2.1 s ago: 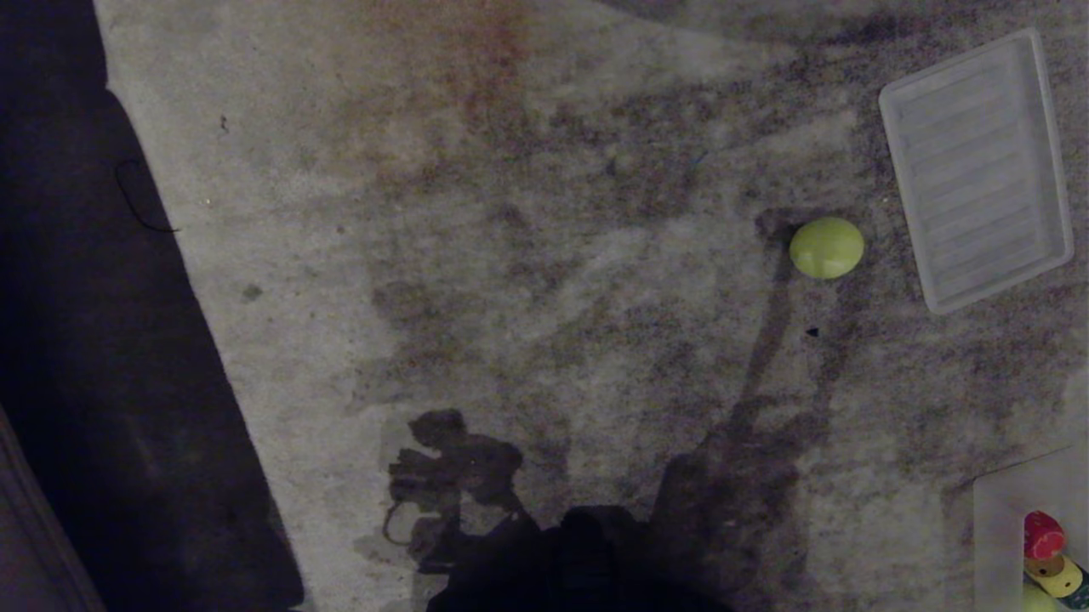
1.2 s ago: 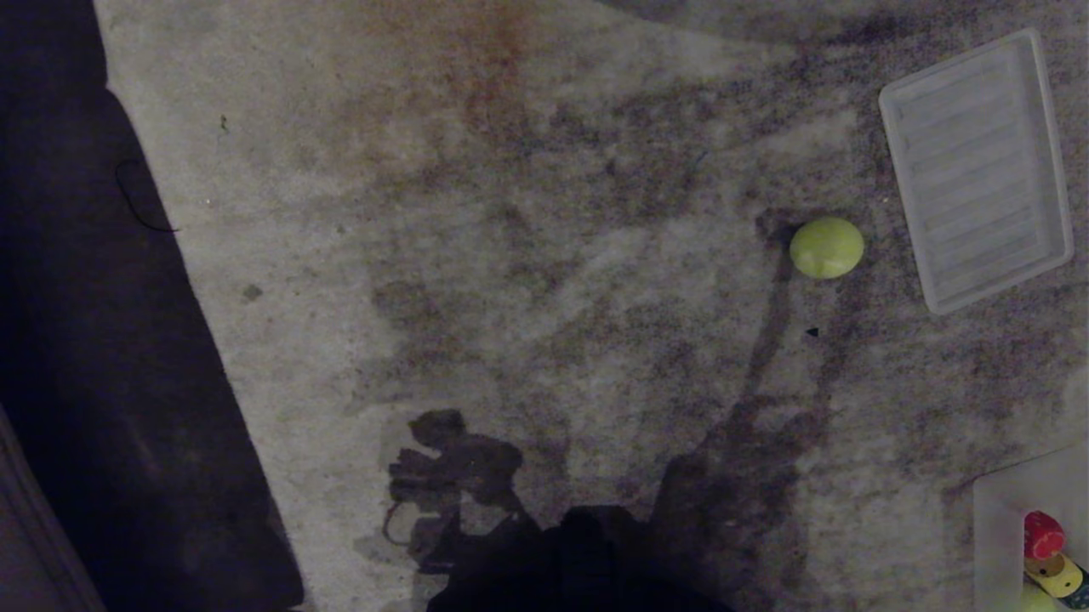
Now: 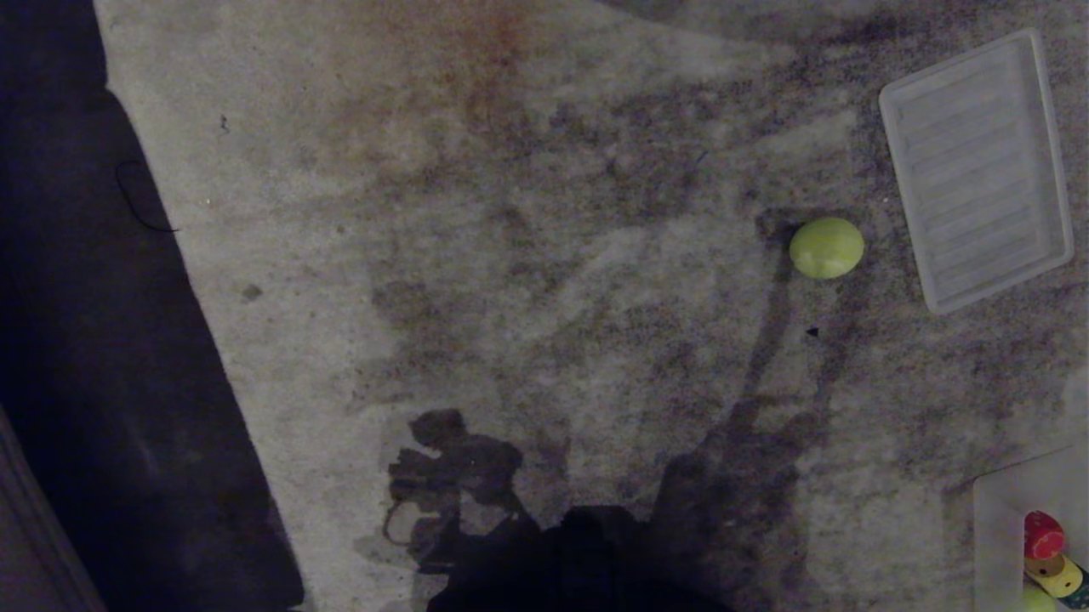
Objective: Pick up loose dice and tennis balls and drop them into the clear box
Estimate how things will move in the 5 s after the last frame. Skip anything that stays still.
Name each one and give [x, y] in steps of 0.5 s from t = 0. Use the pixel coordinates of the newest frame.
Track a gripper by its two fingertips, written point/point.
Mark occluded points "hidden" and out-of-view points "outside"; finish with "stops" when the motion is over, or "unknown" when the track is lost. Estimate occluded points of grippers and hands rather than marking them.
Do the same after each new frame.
yellow-green tennis ball: [827, 248] [925, 307] [980, 338] [972, 329] [940, 303] [919, 287] stops
red die: [1043, 537] hidden hidden hidden [1055, 593] stops
right gripper: outside outside outside outside outside outside outside outside outside [988, 393]/[999, 403] [946, 346]/[963, 359]

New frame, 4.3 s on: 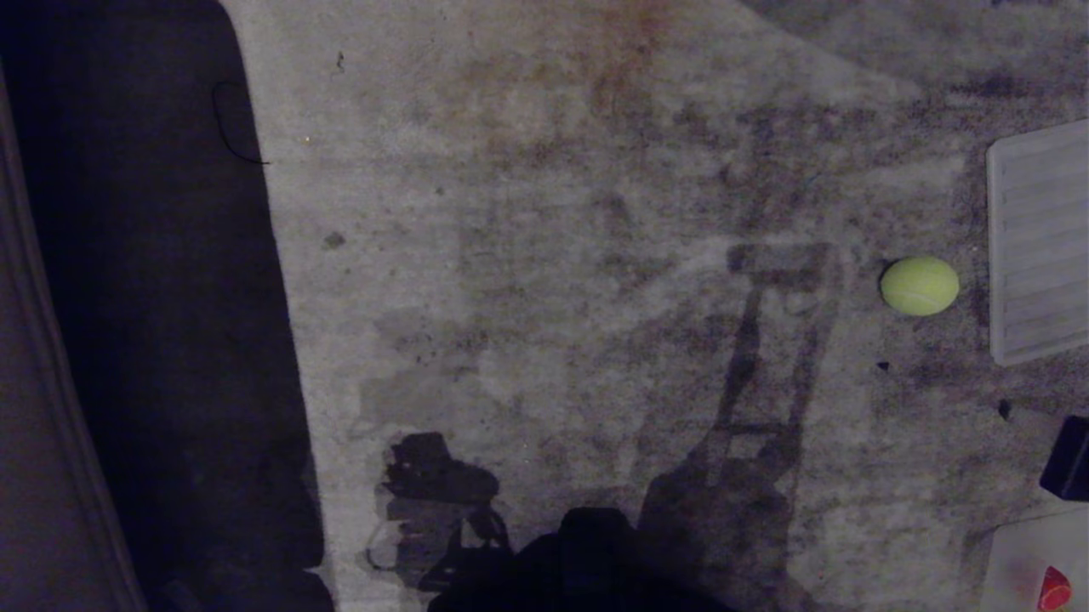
yellow-green tennis ball: [919, 287] [919, 287] [919, 287] [919, 287] [919, 287] [928, 302] [938, 318] [1021, 470] [1081, 585] hidden hidden
right gripper: [1002, 408]/[1011, 418] [960, 361]/[975, 374] [918, 315]/[939, 330] [882, 275]/[909, 294] [869, 262]/[900, 294] [878, 278]/[909, 309] [887, 294]/[918, 324] [974, 440]/[999, 470] [1036, 547]/[1057, 580] outside outside

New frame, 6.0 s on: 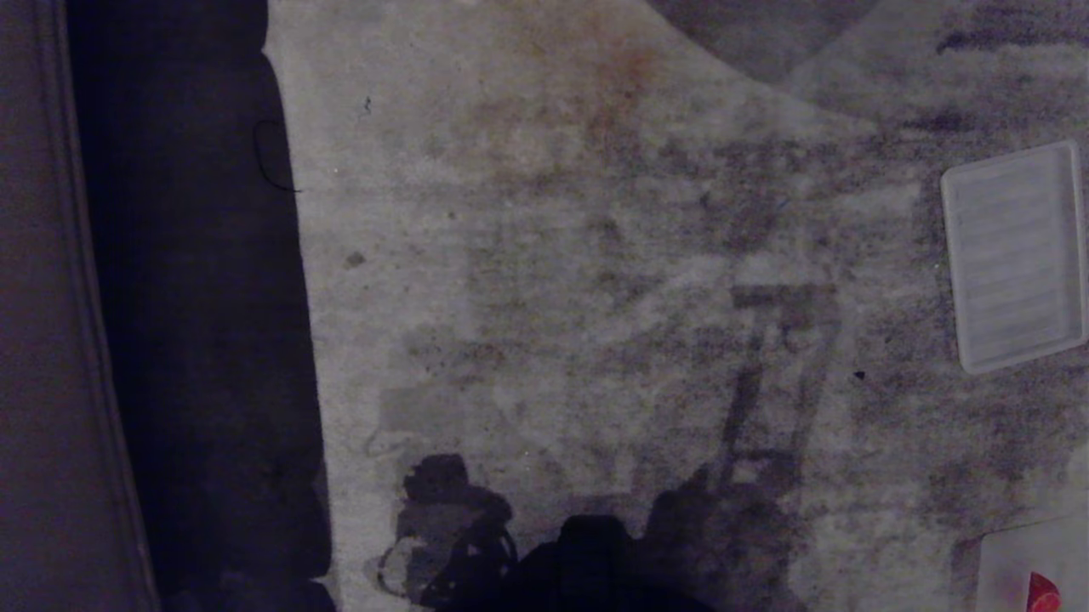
red die: [1043, 598] [1030, 605] [1021, 609] hidden hidden hidden hidden hidden hidden [864, 546] [816, 514]

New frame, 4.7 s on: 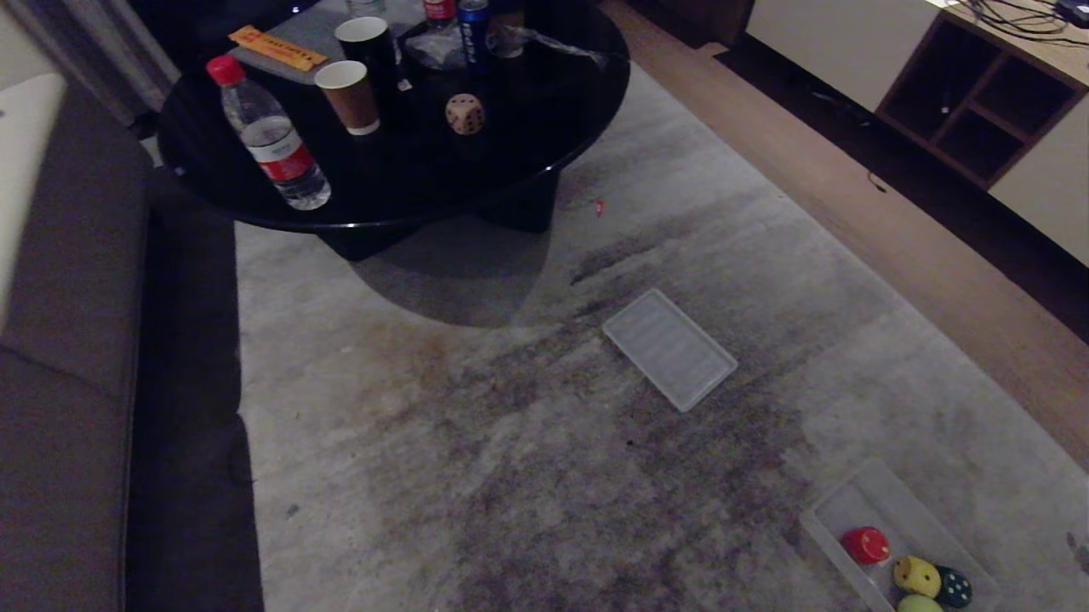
red die: [864, 546] [791, 498] [728, 457] [734, 441] [740, 420] [750, 401] [762, 382] [778, 364] [792, 349] stops

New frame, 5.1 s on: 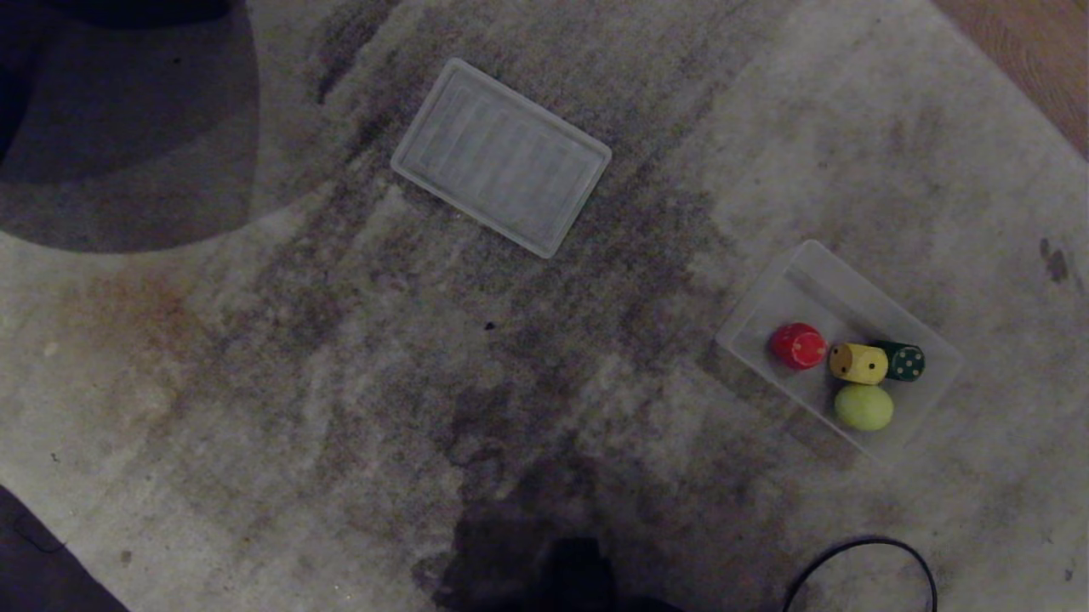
yellow-green tennis ball: hidden [1033, 462] [911, 339] [837, 303] [813, 296] [828, 305] [831, 307] [833, 309] [834, 309] [834, 309] [827, 315]
right gripper: outside [970, 427]/[999, 464] [872, 311]/[892, 344] [827, 294]/[832, 326] [850, 321]/[841, 345] [883, 347]/[876, 362] outside outside outside outside outside

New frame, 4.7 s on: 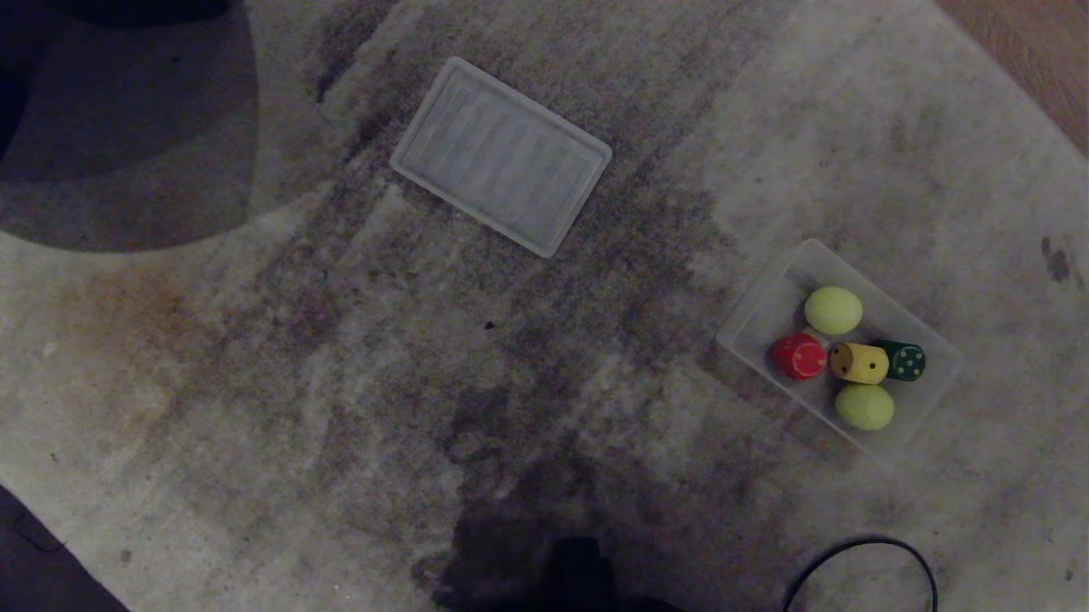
yellow-green tennis ball: [834, 309] [820, 320] [807, 330] [790, 348] [775, 368] [762, 389] [752, 410] [744, 432] [738, 456] [735, 479] [733, 500]
red die: [798, 355] [788, 365] [779, 375] [764, 389] [753, 408] [744, 428] [735, 448] [730, 469] [727, 490] [723, 512] [722, 532]

